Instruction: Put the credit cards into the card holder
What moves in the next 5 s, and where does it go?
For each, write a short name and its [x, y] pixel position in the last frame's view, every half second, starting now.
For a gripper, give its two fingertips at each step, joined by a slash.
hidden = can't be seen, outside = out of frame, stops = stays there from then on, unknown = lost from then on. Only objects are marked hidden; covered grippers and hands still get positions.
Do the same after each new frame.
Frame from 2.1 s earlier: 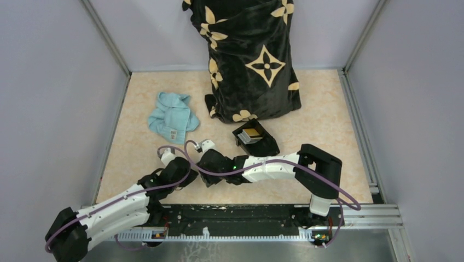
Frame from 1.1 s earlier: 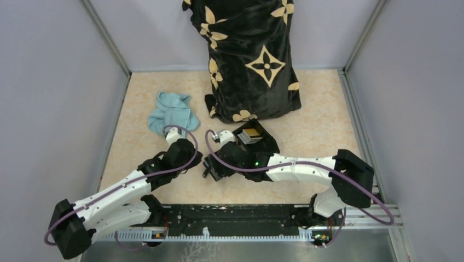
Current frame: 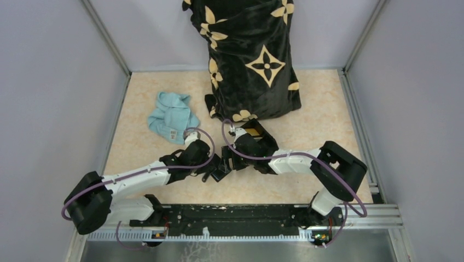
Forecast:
black card holder: [219, 169] [220, 171] [220, 171] [220, 171] [220, 171] [228, 158] [226, 154] [224, 154] [221, 159] [218, 163] [218, 165]
robot's left gripper: [211, 165]/[213, 164] [211, 169]/[212, 168] [211, 170]/[212, 169] [212, 169]/[212, 169] [211, 168]/[212, 167] [203, 163]/[205, 162] [193, 170]/[194, 170] [187, 173]/[188, 172] [185, 173]/[186, 173] [181, 172]/[182, 170] [188, 167]/[190, 166]
robot's right gripper: [220, 166]/[232, 162] [218, 167]/[230, 164] [214, 167]/[224, 164] [218, 170]/[223, 168] [220, 168]/[221, 168] [230, 156]/[231, 155] [232, 155]/[233, 154] [228, 156]/[228, 155] [211, 175]/[220, 168] [204, 175]/[215, 167] [220, 156]/[231, 150]

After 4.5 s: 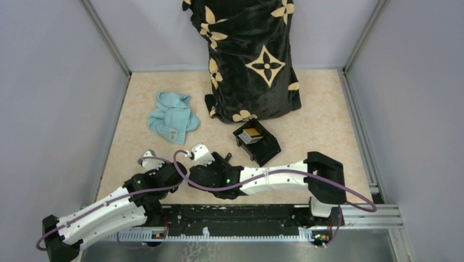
black plastic bin: [257, 142] [258, 140] [260, 139] [264, 138] [268, 137] [272, 136] [278, 134] stops
stack of credit cards: [250, 135] [251, 135] [254, 134] [259, 132] [263, 130] [268, 128] [275, 126] stops
robot's left gripper: [181, 171]/[182, 170] [190, 167]/[192, 166] [204, 168]/[207, 167] [206, 170]/[208, 169] stops
robot's right gripper: [204, 174]/[215, 166] [222, 155]/[233, 150] [226, 152]/[234, 149] [220, 145]/[227, 143] [236, 136]/[242, 134] [253, 134]/[259, 133] [244, 135]/[252, 133] [231, 146]/[238, 144] [228, 150]/[234, 148] [227, 152]/[232, 151] [229, 155]/[231, 154]

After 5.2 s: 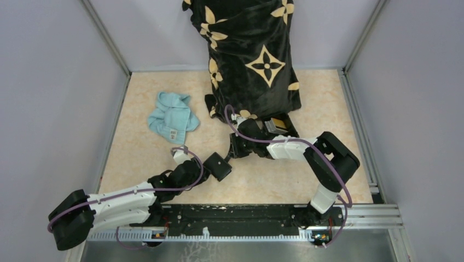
robot's right gripper: [228, 155]/[231, 154] [227, 153]/[230, 152] [228, 154]/[229, 153] [228, 154]/[228, 154] [227, 158]/[227, 158] [224, 161]/[224, 161] stops

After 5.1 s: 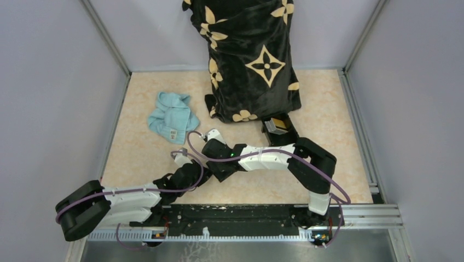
robot's right gripper: [223, 161]/[224, 161] [224, 163]/[224, 163] [223, 164]/[223, 163] [223, 164]/[223, 164] [222, 164]/[222, 164] [221, 164]/[221, 164] [216, 166]/[216, 166] [216, 166]/[217, 165] [217, 171]/[219, 168] [221, 161]/[227, 157] [230, 160]/[235, 156]

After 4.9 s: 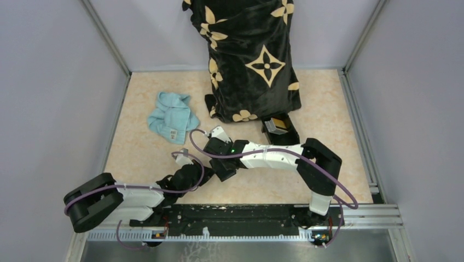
robot's right gripper: [230, 160]/[235, 156] [232, 157]/[233, 156] [231, 158]/[231, 158] [229, 161]/[229, 161] [228, 162]/[228, 162] [227, 161]/[227, 161] [226, 161]/[226, 161] [225, 162]/[225, 162] stops

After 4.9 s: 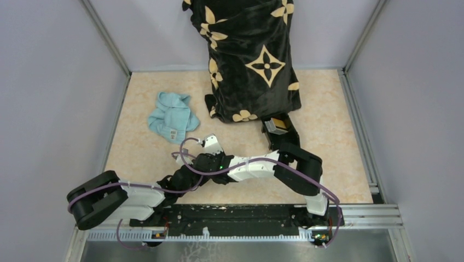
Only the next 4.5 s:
robot's right gripper: [222, 163]/[223, 163] [223, 165]/[223, 165] [222, 168]/[226, 166] [225, 169]/[229, 167] [231, 170]/[235, 168] [235, 169]/[236, 169] [234, 168]/[234, 167] [230, 166]/[230, 165] stops

